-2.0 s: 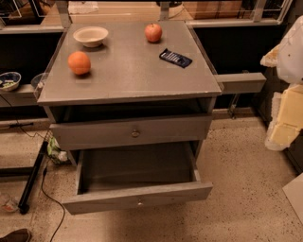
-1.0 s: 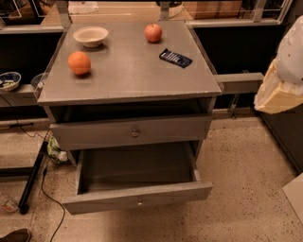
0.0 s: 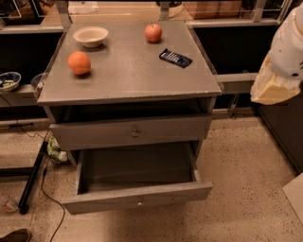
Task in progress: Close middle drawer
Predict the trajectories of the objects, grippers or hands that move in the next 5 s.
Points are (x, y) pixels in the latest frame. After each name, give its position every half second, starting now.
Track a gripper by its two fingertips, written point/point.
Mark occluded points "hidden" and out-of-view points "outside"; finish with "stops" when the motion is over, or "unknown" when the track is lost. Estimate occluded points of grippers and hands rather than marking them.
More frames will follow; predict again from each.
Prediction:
robot gripper: (252, 92)/(253, 99) (236, 102)/(237, 108) (220, 112)/(221, 116) (216, 123)/(217, 128) (212, 135)/(214, 139) (207, 151)/(209, 155) (202, 163)/(204, 167) (199, 170)/(201, 174) (196, 177)/(198, 181) (194, 182)/(196, 186) (191, 184)/(193, 188)

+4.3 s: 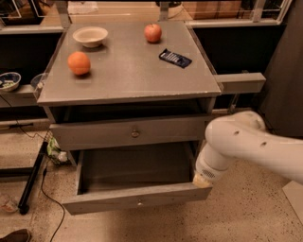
robot gripper: (195, 181)/(196, 185) (192, 183)/(194, 187) (188, 187)/(190, 191) (183, 191)/(186, 195) (179, 195)/(181, 199) (177, 194)/(180, 198) (176, 193)/(178, 197) (178, 197)/(181, 202) (182, 206)/(184, 210) (181, 208)/(183, 212) (176, 201)/(178, 206)

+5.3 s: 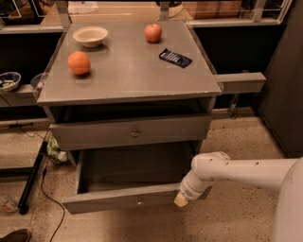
grey wooden drawer with knob: (137, 177) (137, 177) (137, 177) (137, 176) (137, 174) (137, 174) (137, 174) (137, 174) (137, 173) stops
robot gripper: (176, 200)/(178, 205) (176, 199)/(177, 206) (178, 195)/(173, 211) (180, 192)/(173, 213) (182, 189)/(172, 216) (178, 196)/(175, 208) (176, 200)/(178, 204) (173, 195)/(175, 199) (172, 191)/(175, 195) (172, 188)/(174, 192) (171, 187)/(174, 190)

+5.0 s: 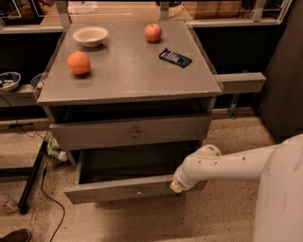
robot gripper: (171, 187)/(174, 190) (176, 193)/(178, 197) (176, 191)/(178, 195) (174, 184)/(176, 187) (173, 181)/(176, 185) (182, 195)/(185, 199) (181, 194)/(184, 198) (178, 190)/(180, 195) (174, 187)/(177, 191) (173, 186)/(176, 190) (171, 185)/(174, 189)

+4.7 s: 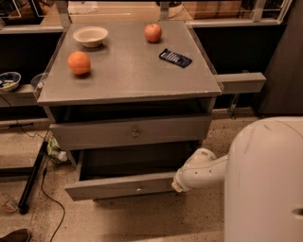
grey wooden drawer with knob: (136, 168) (136, 168) (136, 167) (136, 167) (136, 166) (136, 166) (136, 165) (136, 164) (136, 162) stops
robot gripper: (173, 185)/(176, 190) (170, 185)/(173, 189) (169, 184)/(172, 188) (168, 183)/(171, 188) (168, 183)/(171, 187) (168, 181)/(170, 186) (168, 181)/(170, 185) (169, 179)/(168, 187) (171, 173)/(162, 193) (173, 169)/(158, 197) (171, 175)/(163, 191)

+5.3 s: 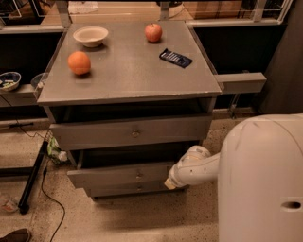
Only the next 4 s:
grey wooden drawer with knob: (136, 160) (136, 160) (136, 159) (136, 157) (136, 156) stops
robot gripper: (168, 180)/(167, 185) (168, 179)/(170, 184) (167, 174)/(169, 178) (165, 169)/(167, 173) (164, 167)/(166, 171) (163, 165)/(165, 169) (162, 164)/(164, 168) (163, 163)/(164, 170) (164, 162)/(163, 172)

